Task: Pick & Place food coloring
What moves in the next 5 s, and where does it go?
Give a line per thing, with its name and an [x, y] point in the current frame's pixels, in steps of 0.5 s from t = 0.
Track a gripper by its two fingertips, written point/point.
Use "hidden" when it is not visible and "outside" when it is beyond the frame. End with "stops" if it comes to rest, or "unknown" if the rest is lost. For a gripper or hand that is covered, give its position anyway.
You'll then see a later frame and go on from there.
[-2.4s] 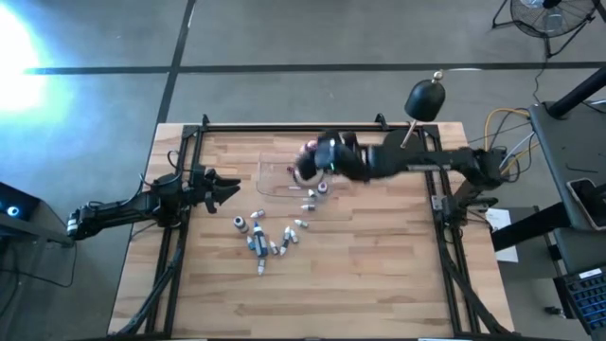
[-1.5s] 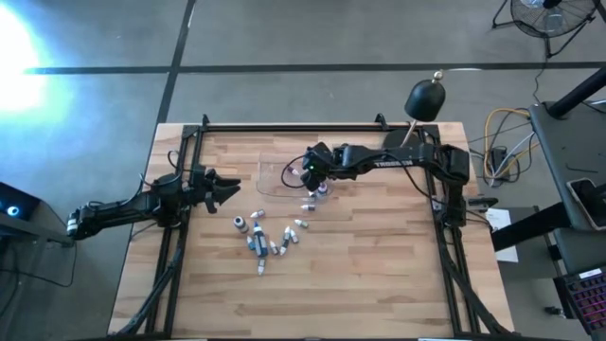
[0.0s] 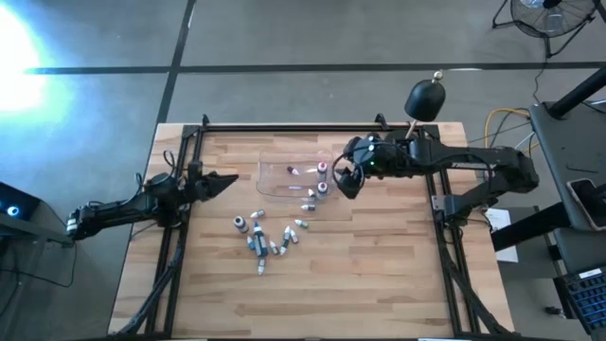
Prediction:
large dark green food coloring bottle: [241, 224] [241, 224] [241, 224] [241, 224] [241, 224] [242, 224] [243, 224] [245, 210] hidden hidden hidden
robot's left gripper: [237, 177]/[236, 178] [230, 163]/[228, 163] [228, 200]/[229, 207] [229, 214]/[229, 223] [234, 214]/[235, 222] [243, 217]/[244, 225] [248, 218]/[248, 227] [247, 216]/[248, 220] [268, 168]/[269, 172] [273, 156]/[275, 159] [267, 155]/[270, 159]
robot's right gripper: [337, 172]/[345, 160] [336, 167]/[344, 157] [333, 164]/[341, 155] [335, 164]/[344, 155] [336, 163]/[345, 153] [336, 163]/[344, 153] [337, 164]/[345, 154] [336, 162]/[344, 152] [338, 149]/[347, 139] stops

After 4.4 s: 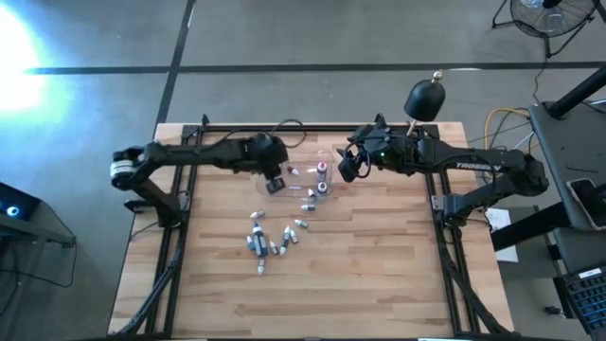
large blue food coloring bottle: [259, 241] [259, 241] [259, 241] [259, 241] [259, 241] [261, 242] [264, 242] [254, 239] [230, 236] [205, 247] [200, 256]
robot's left gripper: [277, 161]/[279, 164] [267, 155]/[271, 158] [268, 152]/[271, 156] [261, 160]/[264, 166] [255, 229]/[252, 235] [261, 225]/[257, 231] [263, 234]/[260, 239] [251, 228]/[249, 231] [232, 235]/[234, 237] [195, 254]/[199, 256] [191, 261]/[194, 263]
robot's right gripper: [339, 151]/[348, 141] [340, 151]/[349, 142] [341, 148]/[351, 139] [341, 148]/[351, 139] [342, 149]/[352, 139] [343, 153]/[352, 143] [344, 155]/[353, 146] [344, 156]/[353, 146] [338, 171]/[345, 160] [332, 190]/[338, 182] [338, 173]/[348, 167]

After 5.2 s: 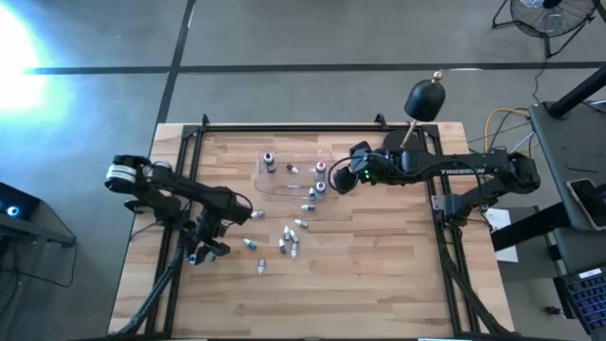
large blue food coloring bottle: [202, 258] [208, 258] [210, 258] [211, 259] [211, 259] [211, 259] [211, 259] [211, 259] [211, 259] [221, 237] [237, 201]
robot's left gripper: [194, 261]/[197, 263] [199, 259]/[203, 264] [203, 257]/[209, 262] [205, 250]/[210, 256] [213, 245]/[218, 250] [214, 242]/[214, 252] [210, 251]/[210, 261] [210, 253]/[210, 264] [209, 254]/[209, 264] [213, 257]/[213, 262] [215, 218]/[216, 221]

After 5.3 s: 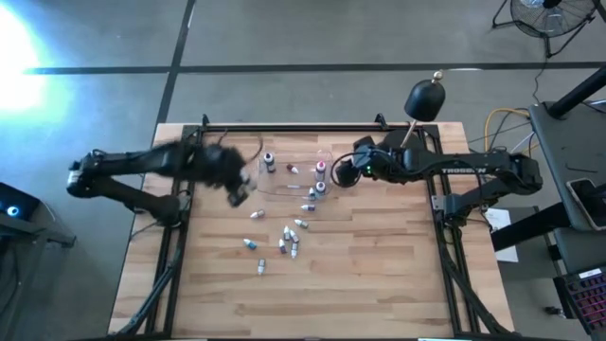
large blue food coloring bottle: [246, 180] [253, 184] [260, 187] stops
small pink food coloring bottle: [258, 214] [258, 214] [258, 214] [258, 214] [258, 214] [258, 214] [256, 214] [260, 210] [267, 204] [274, 198] [276, 195]
robot's left gripper: [240, 177]/[242, 180] [263, 175]/[264, 178] [260, 183]/[263, 188] [243, 188]/[246, 194] [255, 211]/[257, 217] [258, 213]/[261, 219] [261, 214]/[263, 215] [266, 199]/[267, 200] [263, 179]/[267, 187] [250, 235]/[248, 245] [255, 243]/[253, 249]
robot's right gripper: [342, 163]/[353, 157] [345, 159]/[355, 153] [346, 157]/[356, 151] [348, 161]/[359, 155] [350, 163]/[360, 156] [351, 162]/[361, 156] [351, 162]/[361, 156] [352, 163]/[363, 157] [353, 164]/[364, 157] [355, 166]/[365, 159] [353, 184]/[362, 178]

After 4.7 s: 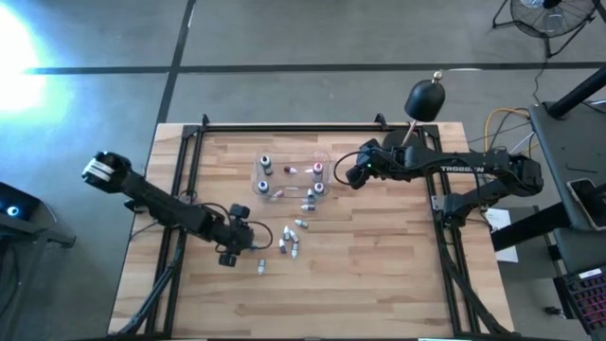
small blue food coloring bottle: [250, 243] hidden [276, 172] [287, 170] stops
small green food coloring bottle: [301, 224] [301, 224] [301, 224] hidden hidden hidden [282, 187] stops
small teal food coloring bottle: [261, 266] [261, 266] [261, 266] [261, 266] [261, 266] [261, 266] [261, 266] hidden hidden hidden [292, 176]
robot's left gripper: [252, 237]/[250, 246] [256, 243]/[256, 245] [271, 181]/[272, 184] [269, 174]/[271, 182] [222, 185]/[225, 191] [244, 223]/[246, 227] [250, 239]/[254, 244] [261, 265]/[268, 269] [264, 254]/[264, 254] [273, 164]/[277, 168] [251, 190]/[257, 195]
robot's right gripper: [356, 168]/[366, 161] [359, 212]/[365, 202] [317, 234]/[320, 223] [294, 232]/[300, 221] [301, 228]/[302, 226] [290, 178]/[296, 173] [319, 204]/[331, 188] [342, 210]/[355, 197] [346, 194]/[360, 183] [333, 192]/[347, 182] [309, 233]/[318, 220]

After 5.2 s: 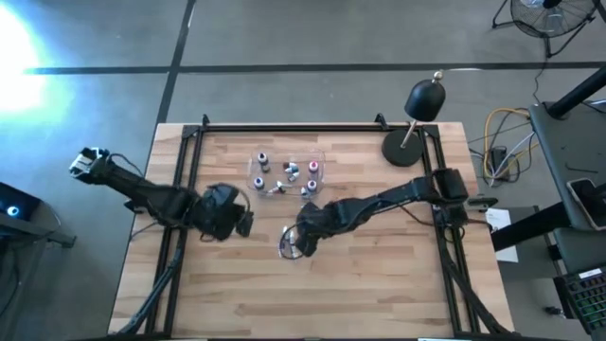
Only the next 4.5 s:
small dark food coloring bottle: [294, 253] hidden hidden hidden [292, 185] stops
robot's left gripper: [246, 205]/[252, 209] [233, 216]/[239, 220] [227, 215]/[232, 220] [249, 231]/[251, 235] [268, 235]/[272, 239] [282, 251]/[289, 253] [282, 250]/[288, 251] [290, 252]/[290, 259] [294, 245]/[292, 253] [292, 243]/[291, 250]
robot's right gripper: [305, 239]/[315, 227] [291, 259]/[303, 252] [296, 256]/[302, 253] [296, 198]/[300, 197] [305, 183]/[319, 170] [337, 205]/[352, 194] [350, 202]/[364, 194] [352, 208]/[363, 197] stops

